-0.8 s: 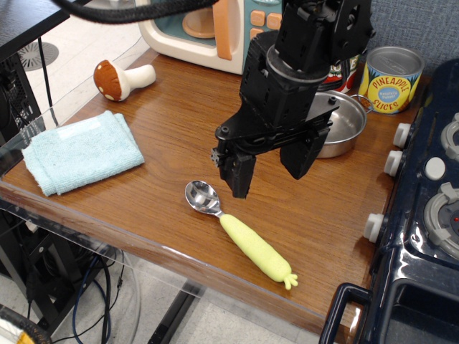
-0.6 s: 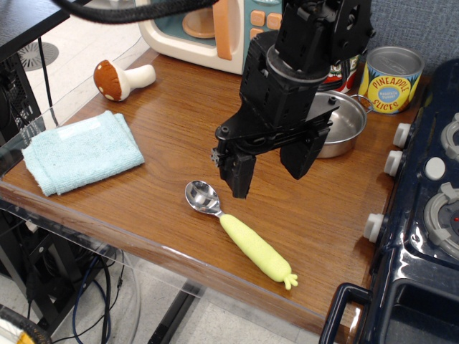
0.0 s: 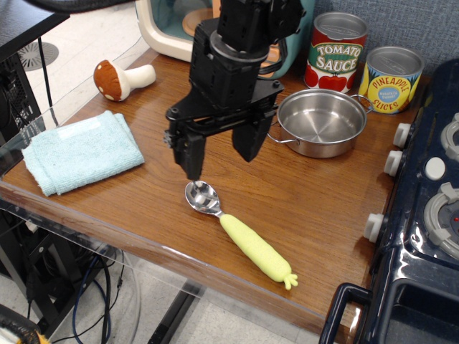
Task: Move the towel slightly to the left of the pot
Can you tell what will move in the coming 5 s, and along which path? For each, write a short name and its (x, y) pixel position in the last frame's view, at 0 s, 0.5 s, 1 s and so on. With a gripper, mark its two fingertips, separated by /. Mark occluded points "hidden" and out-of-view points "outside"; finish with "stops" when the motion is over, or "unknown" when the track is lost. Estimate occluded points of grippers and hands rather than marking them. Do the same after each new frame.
light blue folded towel: (82, 153) (82, 153) (82, 153) (82, 153) (82, 153) (82, 153) (101, 149) (148, 137) (195, 125) (224, 114) (238, 115)
small steel pot: (321, 123) (321, 123) (321, 123) (321, 123) (321, 123) (321, 123) (321, 123) (321, 123) (321, 123) (323, 124) (330, 125)
black robot gripper: (194, 178)/(249, 161) (102, 173)/(155, 152) (14, 173)/(62, 150) (30, 158)/(72, 137) (53, 153)/(90, 133) (79, 160)/(114, 140) (100, 156)/(133, 137) (148, 144)/(179, 125) (195, 132)/(225, 114) (224, 123)/(254, 106) (236, 124)/(268, 108)

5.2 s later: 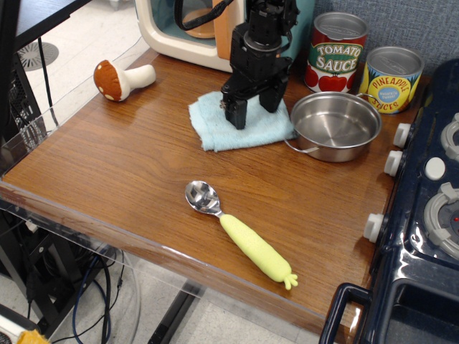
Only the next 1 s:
light blue folded towel: (242, 119) (249, 129) (250, 130)
black robot gripper: (240, 129)/(272, 113) (244, 123)/(280, 106) (242, 106)/(283, 89)

